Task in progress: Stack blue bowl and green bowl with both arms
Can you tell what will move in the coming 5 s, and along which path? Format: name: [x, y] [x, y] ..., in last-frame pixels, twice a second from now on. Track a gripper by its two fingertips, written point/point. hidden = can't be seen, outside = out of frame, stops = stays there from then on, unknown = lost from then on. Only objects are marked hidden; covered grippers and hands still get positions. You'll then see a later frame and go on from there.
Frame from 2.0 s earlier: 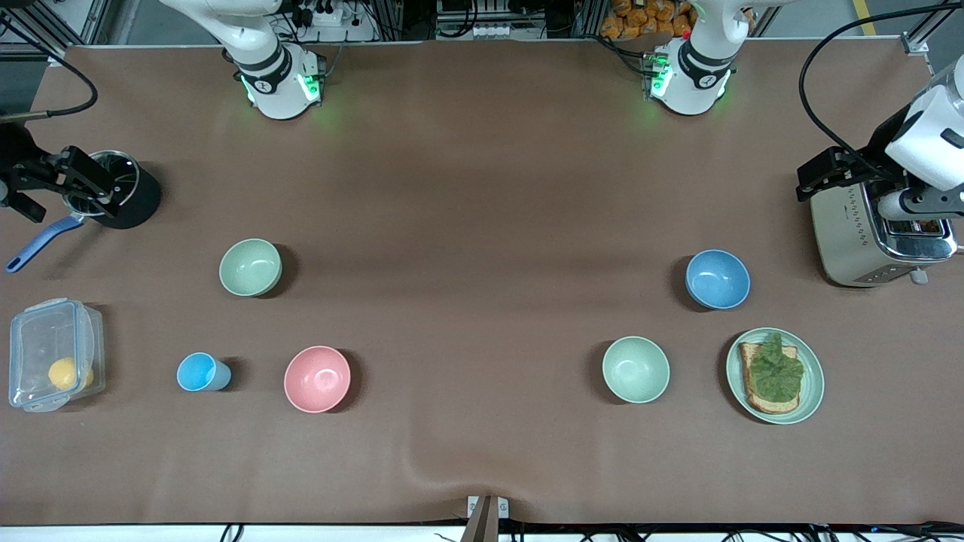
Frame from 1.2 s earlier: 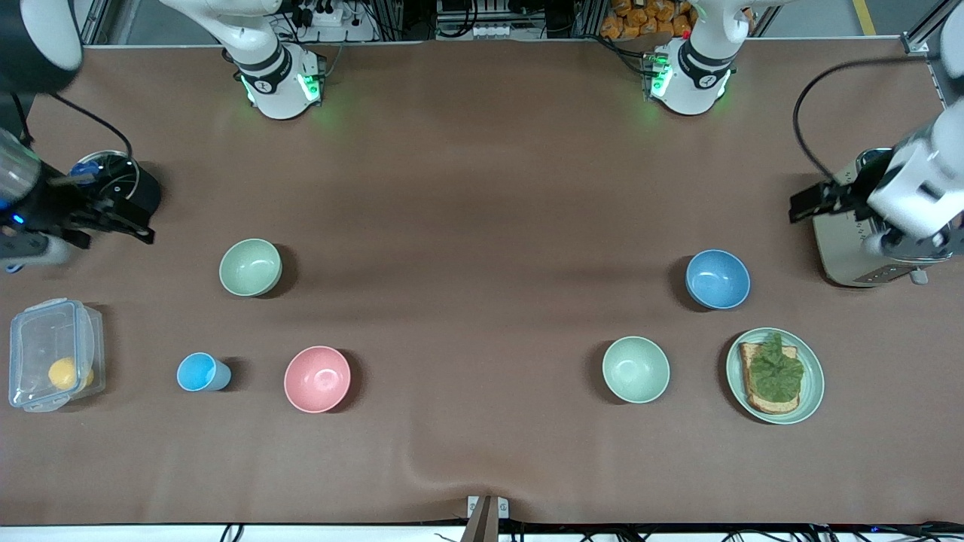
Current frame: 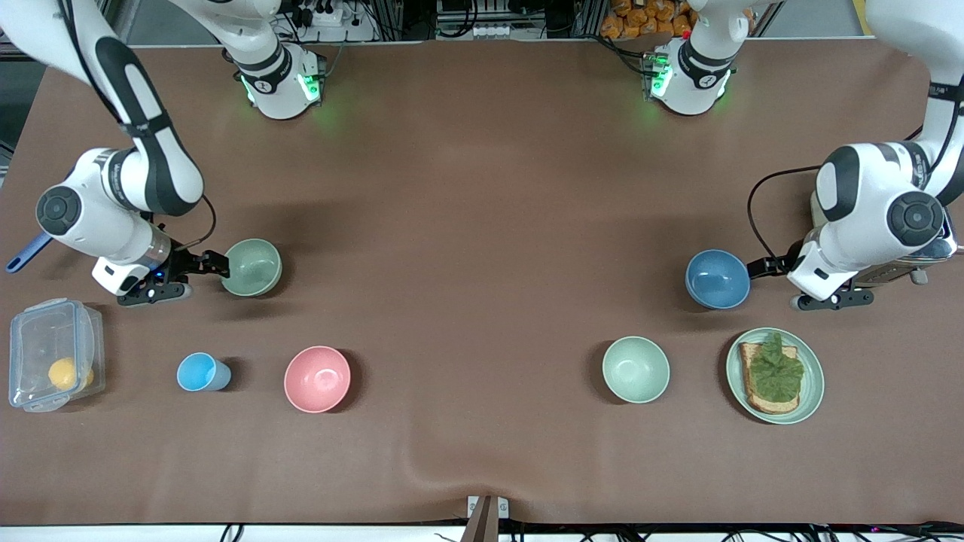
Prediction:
green bowl: [250, 268] [251, 268] [259, 269] [285, 268] [346, 268] [417, 269] [467, 269] [485, 267] stops
blue bowl: [717, 280] [717, 280] [717, 280] [717, 280] [717, 282] [717, 285] [714, 289] [706, 297] [664, 292] [625, 284] [591, 275]
robot's left gripper: [753, 276]/[796, 271] [742, 278]/[783, 274] [735, 278]/[769, 275] [731, 279]/[757, 277] [740, 281]/[742, 281] [741, 282]/[743, 282] [750, 289]/[753, 289] [741, 296]/[744, 296] [693, 288]/[695, 288] [654, 278]/[656, 277] [618, 266]/[620, 265]
robot's right gripper: [187, 281]/[226, 274] [216, 281]/[239, 277] [231, 279]/[232, 278] [252, 272]/[254, 272] [337, 258]/[338, 259] [401, 254]/[403, 255] [451, 257]/[452, 258] [464, 253]/[465, 254] [462, 255]/[464, 257] [430, 247]/[454, 269] [414, 246]/[436, 279]

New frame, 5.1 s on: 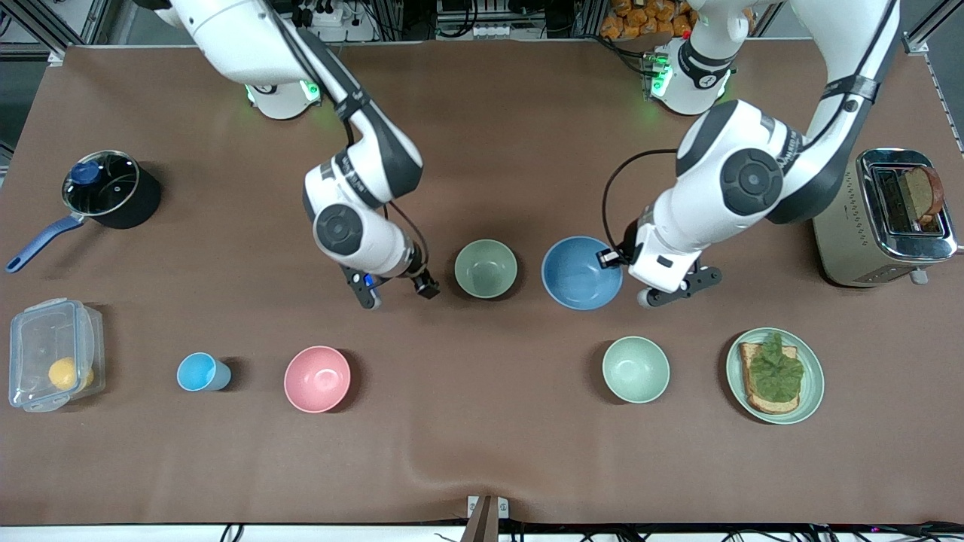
blue bowl: [581, 273] [550, 264] [526, 264] [507, 259] [496, 255] [490, 257] [487, 261] stops
robot's left gripper: [610, 263]/[612, 262] [577, 253]/[579, 252] [551, 253]/[553, 252] [535, 248]/[537, 247] [522, 243]/[524, 242] [514, 248]/[516, 247] [513, 250]/[515, 249] [510, 254]/[512, 253] [503, 263]/[520, 256] [524, 268]/[565, 250] [670, 246]/[726, 229]
robot's right gripper: [413, 251]/[433, 286] [430, 268]/[444, 303] [448, 271]/[459, 306] [450, 270]/[462, 305] [448, 271]/[460, 305] [447, 270]/[459, 305] [447, 270]/[459, 304] [447, 270]/[458, 304] [446, 270]/[458, 304] [424, 266]/[438, 302] [334, 252]/[355, 289]

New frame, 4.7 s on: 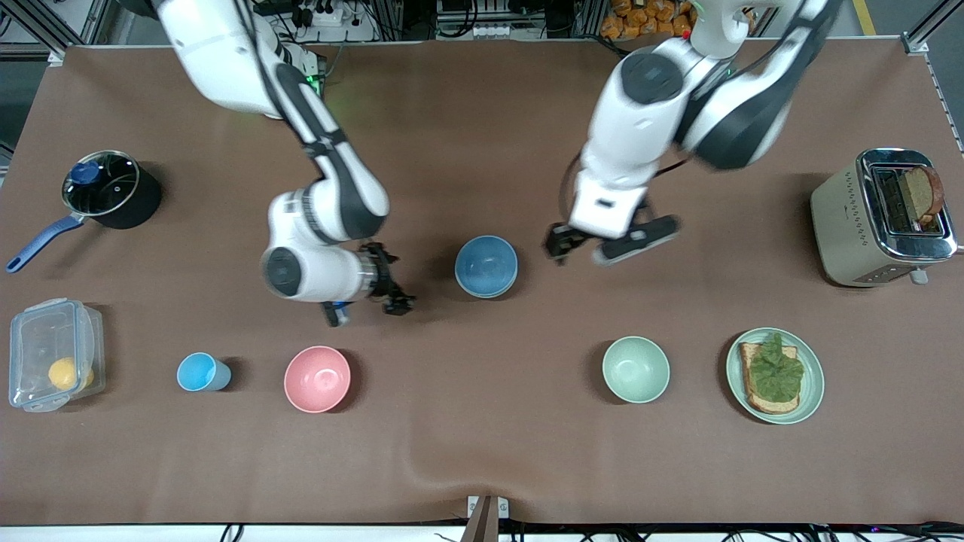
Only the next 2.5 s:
robot's left gripper: [563, 262]/[608, 243] [706, 237]/[764, 220] [749, 228]/[808, 209] [792, 218]/[854, 205] [799, 206]/[863, 196] [798, 196]/[863, 193]
robot's right gripper: [395, 261]/[411, 298] [302, 249]/[325, 286] [203, 249]/[232, 280] [106, 255]/[138, 275] [56, 230]/[109, 240] [22, 199]/[81, 206]

